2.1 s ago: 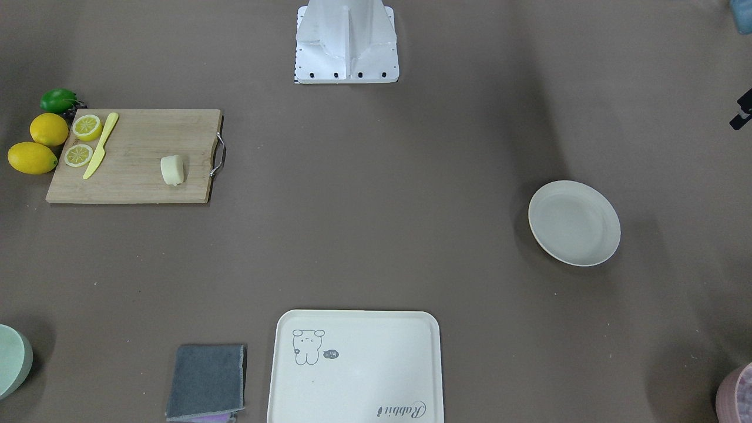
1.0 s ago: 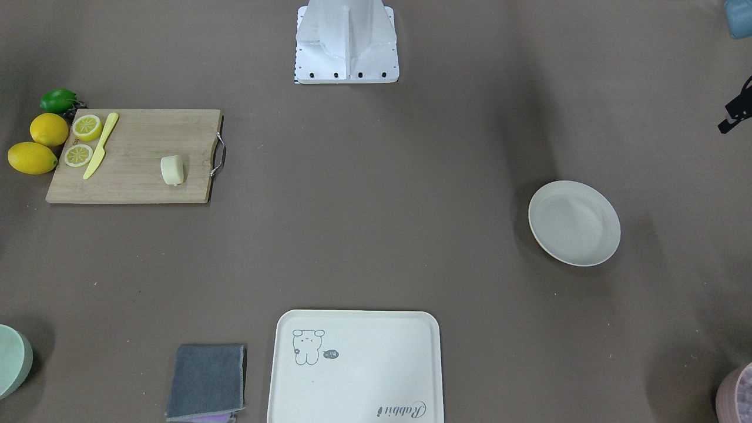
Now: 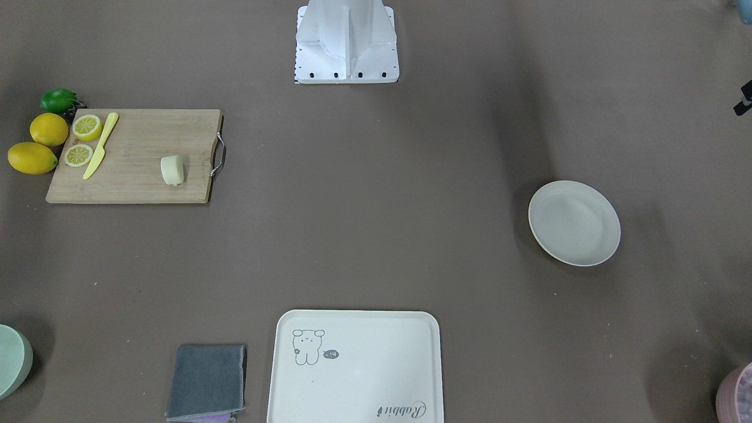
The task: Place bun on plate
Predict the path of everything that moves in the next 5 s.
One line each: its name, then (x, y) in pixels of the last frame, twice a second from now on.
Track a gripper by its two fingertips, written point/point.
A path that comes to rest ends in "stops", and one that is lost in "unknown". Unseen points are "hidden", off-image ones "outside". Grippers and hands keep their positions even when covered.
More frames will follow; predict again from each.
round white plate: (575, 223) (575, 223) (575, 223) (575, 223) (575, 223) (575, 223) (575, 223) (575, 223) (575, 223) (527, 217) (460, 208)
robot's left gripper: outside/(740, 112) outside/(740, 112) outside/(747, 111) outside outside/(714, 143) (714, 176)/(673, 170) (674, 210)/(636, 205) (644, 225)/(610, 222) (628, 227)/(596, 225) (607, 232)/(595, 232) (561, 228)/(559, 228)

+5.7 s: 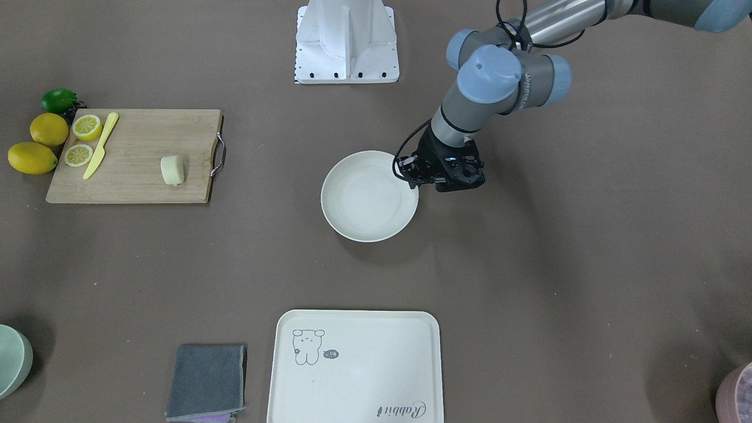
round white plate: (370, 196) (359, 194) (349, 191) (341, 189) stops
pale bun: (173, 170) (173, 170) (173, 170) (173, 170) (173, 170) (173, 170) (173, 170) (181, 174) (220, 177) (284, 178) (344, 180)
robot's left gripper: (416, 185)/(414, 185) (389, 174)/(387, 174) (389, 175)/(379, 176) (406, 174)/(369, 176) (407, 174)/(370, 176) (408, 175)/(372, 177) (410, 176)/(373, 179) (411, 174)/(374, 177) (479, 172)/(442, 173) (630, 144)/(591, 141) (690, 126)/(649, 121)
robot's right gripper: outside (23, 167)/outside (62, 158)/(16, 175) (144, 152)/(101, 164) (178, 173)/(137, 180) (189, 173)/(153, 179) (189, 168)/(165, 173) (181, 171)/(176, 172) (232, 175)/(228, 176) (325, 175)/(322, 175) (348, 183)/(344, 184)

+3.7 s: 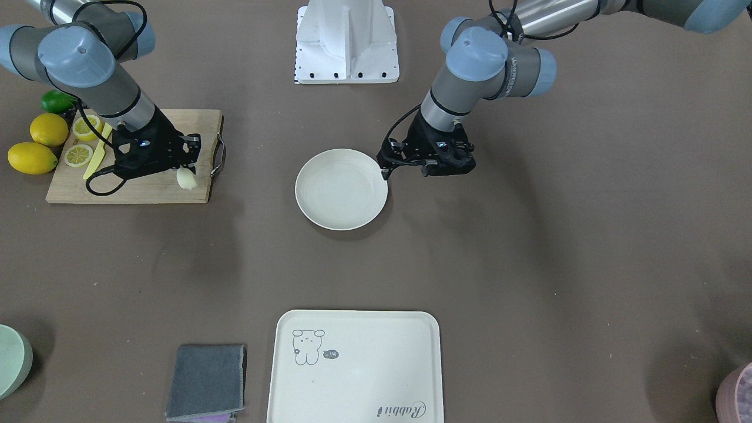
pale bun: (186, 176) (249, 178) (313, 179) (344, 181) (343, 183) stops
robot's left gripper: (425, 173)/(388, 175) (550, 164)/(513, 164) (674, 131)/(633, 126) (691, 126)/(651, 121) (691, 127)/(651, 121) (691, 126)/(651, 121) (691, 127)/(651, 121) (694, 129)/(654, 124) (723, 129)/(681, 123) outside/(715, 116) outside/(719, 110)
robot's right gripper: (195, 174)/(192, 175) (278, 173)/(274, 174) (344, 178)/(340, 179) (347, 186)/(342, 187) (345, 189)/(336, 190) (344, 190)/(330, 192) (354, 187)/(319, 192) (330, 169)/(287, 176) (183, 176)/(135, 183) outside outside

